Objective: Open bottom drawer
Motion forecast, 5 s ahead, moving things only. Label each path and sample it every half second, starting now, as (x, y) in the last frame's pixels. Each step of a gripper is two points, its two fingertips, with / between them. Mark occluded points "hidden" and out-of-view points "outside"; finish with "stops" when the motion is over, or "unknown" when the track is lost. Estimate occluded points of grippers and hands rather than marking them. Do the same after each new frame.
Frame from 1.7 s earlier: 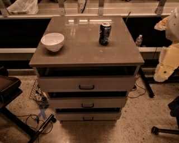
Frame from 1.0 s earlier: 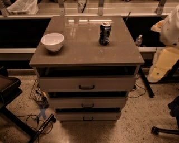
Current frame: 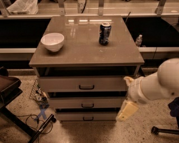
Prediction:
white gripper with yellow fingers: (125, 78)/(119, 120) (120, 77)/(111, 116) (116, 75)/(104, 111) (112, 78)/(99, 111) (109, 90)/(96, 121) (107, 101)/(94, 130) (105, 106)/(93, 134) (104, 107)/(93, 134) (104, 108)/(94, 134) (105, 109)/(96, 134) (105, 111)/(97, 135)

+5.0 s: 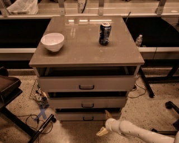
grey drawer with black handle: (88, 115) (88, 115) (88, 115) (88, 115) (88, 115) (88, 115) (88, 116) (88, 116) (88, 117) (88, 118) (88, 119)
white gripper with yellow fingers: (105, 111)/(97, 135) (105, 110)/(97, 133) (104, 109)/(97, 131) (103, 109)/(97, 130) (103, 110)/(97, 128) (102, 111)/(97, 125) (101, 112)/(98, 122) (100, 114)/(98, 120) (100, 114)/(98, 120) (100, 116)/(98, 122) (100, 118)/(98, 124)

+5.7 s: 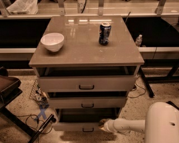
grey drawer with black handle: (88, 120) (88, 121) (88, 122) (88, 123) (88, 125) (88, 126) (88, 127) (88, 127) (88, 128) (88, 128) (88, 127)
white gripper with yellow fingers: (100, 121)/(99, 127) (101, 123)/(99, 129) (101, 126)/(100, 132) (102, 128)/(101, 134) (102, 131)/(102, 137) (103, 134)/(103, 140) (103, 136)/(103, 142) (104, 138)/(104, 142) (104, 139)/(104, 142) (106, 134)/(105, 142) (109, 130)/(106, 142)

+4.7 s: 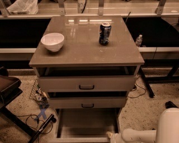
white gripper with yellow fingers: (107, 133)/(105, 142) (109, 130)/(106, 142) (107, 133)/(106, 142) (105, 136)/(106, 142) (105, 136)/(105, 139) (104, 135)/(105, 139) (103, 134)/(104, 137) (103, 132)/(103, 135) (102, 129)/(102, 132) (101, 127)/(101, 130) (102, 130)/(102, 133)

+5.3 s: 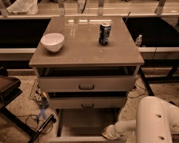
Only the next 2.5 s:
grey drawer with black handle: (88, 127) (88, 129) (88, 131) stops
white gripper with yellow fingers: (102, 131)/(102, 134) (104, 135)/(104, 137) (106, 139)/(106, 141) (107, 141)/(107, 142) (107, 141)/(107, 142) (107, 137)/(107, 142)

